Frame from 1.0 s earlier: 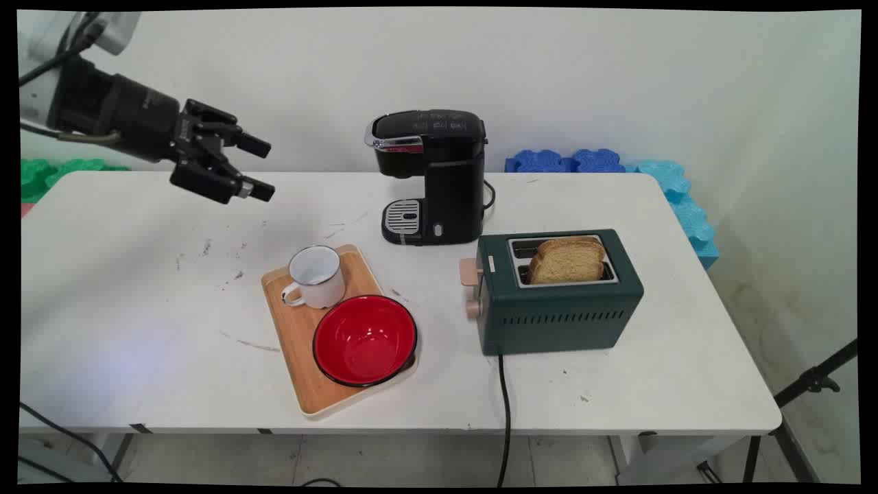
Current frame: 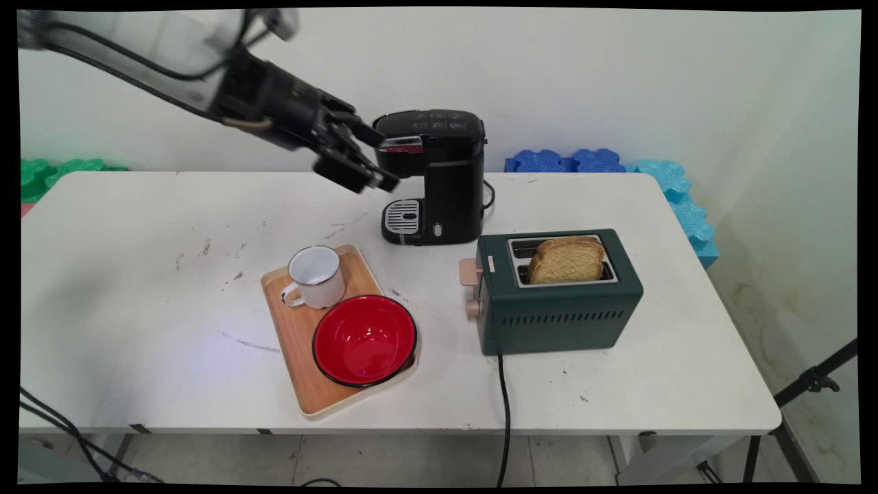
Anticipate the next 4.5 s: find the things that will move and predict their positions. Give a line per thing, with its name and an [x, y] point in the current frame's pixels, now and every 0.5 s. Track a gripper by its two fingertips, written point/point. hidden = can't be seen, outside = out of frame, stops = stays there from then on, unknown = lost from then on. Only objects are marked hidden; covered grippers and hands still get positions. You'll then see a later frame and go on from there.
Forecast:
beige toaster lever: [468, 272] [468, 272] [468, 272] [468, 272] [469, 273] [469, 275] [469, 282] [468, 287] stops
slice of bread: [565, 268] [565, 268] [565, 268] [565, 268] [565, 268] [565, 270] [563, 276] [562, 282] stops
black robot gripper: [383, 141]/[395, 184] [427, 182]/[417, 213] [457, 221]/[420, 235] [464, 237]/[425, 248] [471, 253]/[431, 260] [476, 266]/[435, 272] [476, 275]/[434, 281] [475, 279]/[434, 286] stops

